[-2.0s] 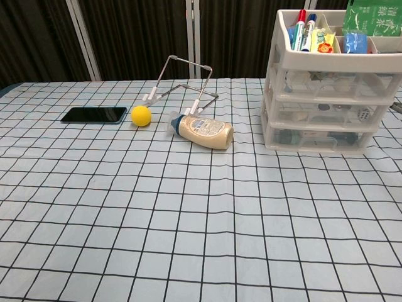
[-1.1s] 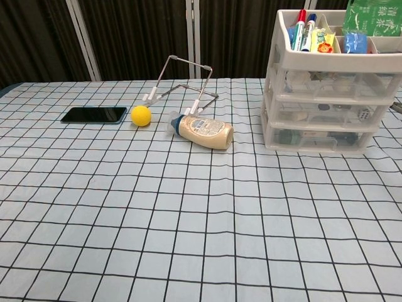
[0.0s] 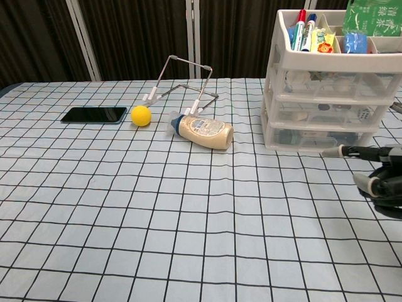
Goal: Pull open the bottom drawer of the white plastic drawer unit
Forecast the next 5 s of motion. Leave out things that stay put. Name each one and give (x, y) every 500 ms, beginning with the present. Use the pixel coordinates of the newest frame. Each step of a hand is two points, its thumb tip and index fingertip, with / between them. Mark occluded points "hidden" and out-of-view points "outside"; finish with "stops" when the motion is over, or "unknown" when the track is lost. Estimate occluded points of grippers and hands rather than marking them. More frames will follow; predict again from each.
clear plastic drawer: (315, 132) (315, 132) (315, 132) (315, 132) (314, 132) (313, 132) (311, 133) (310, 137) stops
small white box with barcode: (314, 135) (314, 135) (314, 135) (314, 135) (314, 135) (312, 135) (310, 137) (307, 140) stops
five-fingered robot hand: (355, 177)/(322, 153) (317, 157)/(301, 147) (318, 151)/(320, 142) (316, 152)/(314, 145) (315, 152)/(307, 146) (311, 147)/(301, 144) (307, 149)/(295, 147) (304, 155)/(291, 152) (305, 167)/(289, 157) (313, 157)/(297, 131) (332, 165)/(313, 133)

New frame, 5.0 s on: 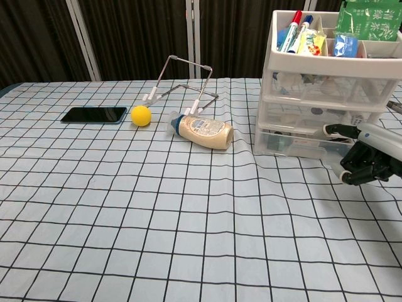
clear plastic drawer: (309, 140) (309, 140) (309, 140) (309, 142) (310, 152) (311, 161) (312, 168) (316, 173) stops
small white box with barcode: (306, 142) (306, 142) (306, 142) (306, 144) (307, 154) (308, 164) (309, 172) (310, 177) stops
five-fingered robot hand: (332, 165)/(313, 133) (336, 164)/(318, 134) (340, 164)/(321, 136) (339, 166)/(323, 144) (338, 170)/(325, 160) (340, 180)/(326, 171) (343, 189)/(328, 179) (345, 207)/(323, 181) (338, 215)/(317, 169) (326, 185)/(306, 136) (327, 172)/(315, 142)

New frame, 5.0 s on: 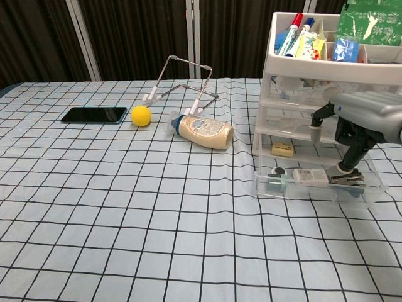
small white box with barcode: (310, 177) (310, 177) (310, 177) (309, 176) (309, 176) (308, 176) (308, 170) (314, 162) (333, 153) (369, 137) hidden
five-fingered robot hand: (327, 172)/(315, 142) (327, 182)/(315, 155) (323, 184)/(310, 160) (321, 187)/(307, 166) (319, 188)/(306, 168) (317, 186)/(305, 167) (315, 180)/(305, 161) (321, 172)/(311, 152) (340, 164)/(331, 142) (376, 150)/(367, 125) outside

